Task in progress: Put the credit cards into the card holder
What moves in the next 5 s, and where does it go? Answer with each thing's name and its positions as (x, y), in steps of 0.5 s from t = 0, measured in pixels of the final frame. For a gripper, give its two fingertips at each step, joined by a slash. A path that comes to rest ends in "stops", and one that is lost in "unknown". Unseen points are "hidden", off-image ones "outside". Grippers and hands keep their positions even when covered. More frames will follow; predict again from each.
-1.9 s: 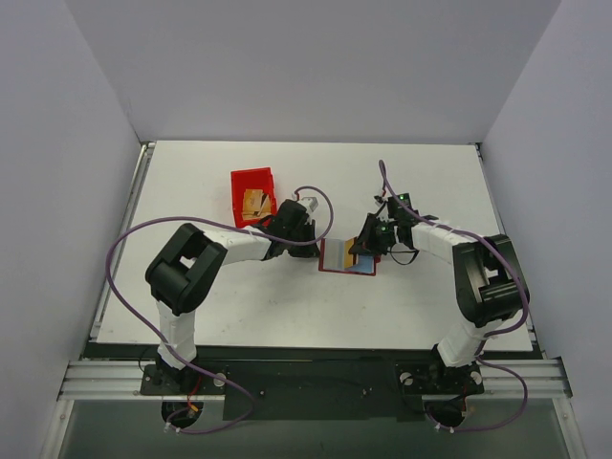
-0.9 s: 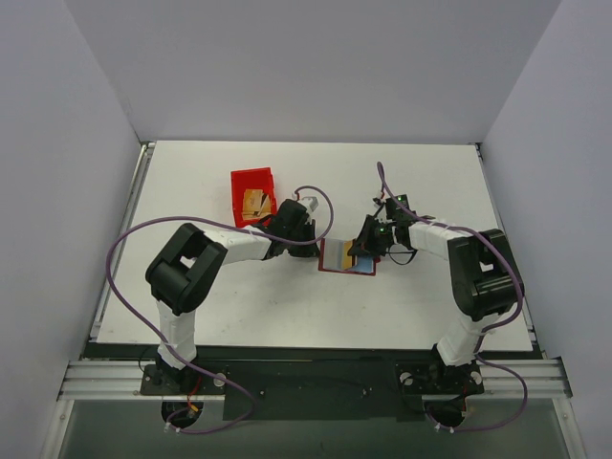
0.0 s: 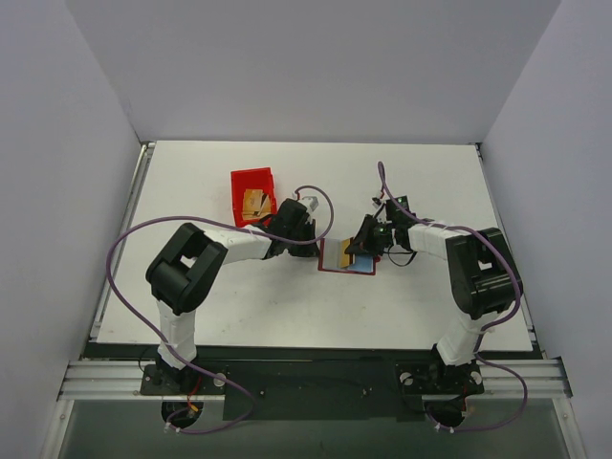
red card holder: (347, 256) (346, 258) (345, 260) (348, 261) (350, 262) (357, 264) (360, 266) stops
gold credit card with black stripe: (347, 252) (345, 255) (344, 257) (345, 258) (346, 259) (352, 261) (355, 262) (356, 263) (356, 263) (352, 262) (350, 263)
robot's left gripper: (319, 254)/(319, 254) (319, 254)/(319, 254) (319, 253)/(319, 253) (319, 253)/(319, 253) (318, 252)/(318, 252) (320, 254)/(320, 254) (321, 255)/(321, 255) (321, 255)/(321, 255) (330, 260)/(330, 260) (334, 260)/(334, 260) (335, 261)/(335, 261)
robot's right gripper: (345, 252)/(347, 253) (345, 254)/(346, 254) (343, 256)/(345, 257) (341, 256)/(342, 257) (337, 254)/(341, 256) (347, 257)/(355, 261) (357, 261)/(366, 264) (367, 258)/(371, 260) (371, 267)/(373, 268) (365, 265)/(367, 266) (358, 264)/(360, 265)

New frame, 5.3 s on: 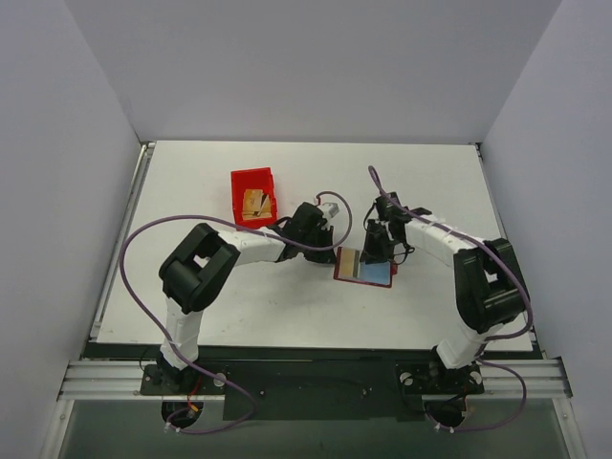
red card holder: (363, 267) (366, 268) (366, 268) (367, 267) (364, 266) (355, 267) (348, 268) stops
robot's left gripper: (336, 262)/(336, 262) (338, 264)/(338, 264) (338, 264)/(338, 264) (338, 264)/(338, 264) (334, 264)/(334, 264) (326, 263)/(326, 263) (301, 262)/(301, 262) (297, 256)/(297, 256) (317, 235)/(317, 235) (338, 250)/(338, 250) (331, 275)/(331, 275)
robot's right gripper: (361, 260)/(366, 261) (381, 254)/(402, 259) (394, 262)/(405, 264) (399, 262)/(402, 263) (381, 245)/(384, 245) (333, 258)/(335, 258) (324, 273)/(326, 273) (318, 265)/(330, 265) (349, 250)/(352, 251) (347, 266)/(349, 266) (346, 265)/(349, 266)

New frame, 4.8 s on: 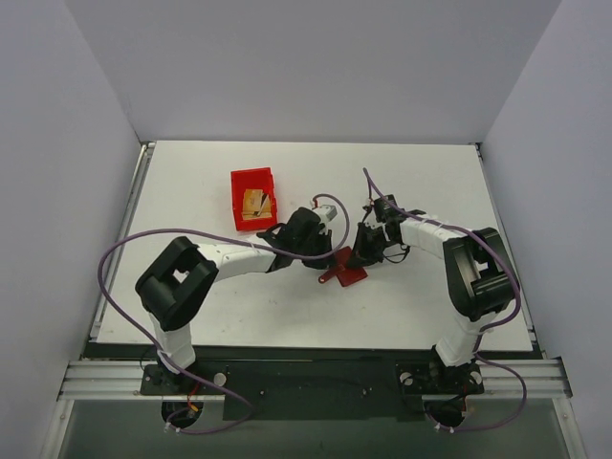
red card holder: (348, 267) (349, 267) (350, 266) (347, 264) (348, 264) (349, 264) (350, 265) (345, 267) (340, 269) (339, 269) (337, 273)
robot's left gripper: (336, 265)/(336, 265) (331, 276)/(331, 276) (332, 275)/(332, 275) (333, 274)/(333, 274) (327, 266)/(327, 266) (303, 238)/(303, 238) (273, 249)/(273, 249) (276, 247)/(276, 247) (341, 239)/(341, 239) (343, 257)/(343, 257) (337, 271)/(337, 271)
robot's right gripper: (347, 266)/(348, 266) (350, 255)/(358, 258) (356, 264)/(373, 269) (357, 263)/(361, 265) (368, 254)/(370, 254) (368, 242)/(371, 241) (345, 261)/(348, 259) (349, 245)/(361, 244) (382, 257)/(386, 258) (376, 259)/(380, 260) (365, 262)/(369, 263)

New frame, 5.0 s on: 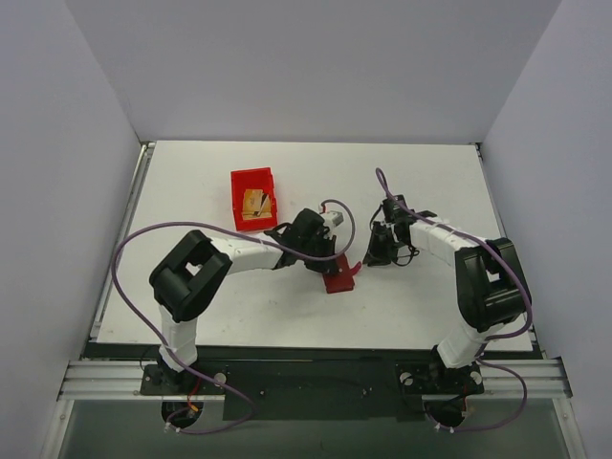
robot's right gripper: (364, 262)/(369, 263) (354, 266)/(357, 267) (341, 261)/(344, 263) (341, 262)/(344, 264) (363, 259)/(367, 260) (351, 268)/(354, 269) (339, 270)/(342, 271) stops

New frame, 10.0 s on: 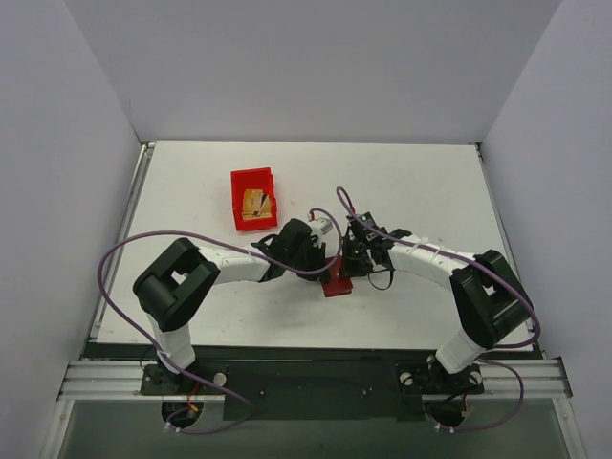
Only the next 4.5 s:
robot's left gripper: (330, 277)/(330, 277) (330, 277)/(330, 277) (330, 277)/(330, 277) (330, 277)/(330, 277) (330, 277)/(330, 277) (330, 277)/(330, 277) (330, 277)/(330, 277) (329, 265)/(329, 265) (286, 227)/(294, 227) (246, 218)/(267, 217)
robot's right gripper: (340, 274)/(344, 274) (340, 273)/(343, 274) (339, 272)/(342, 272) (337, 270)/(341, 271) (337, 270)/(340, 270) (336, 271)/(339, 272) (337, 272)/(339, 272) (345, 261)/(348, 261) (368, 230)/(385, 234) (387, 219)/(421, 229)

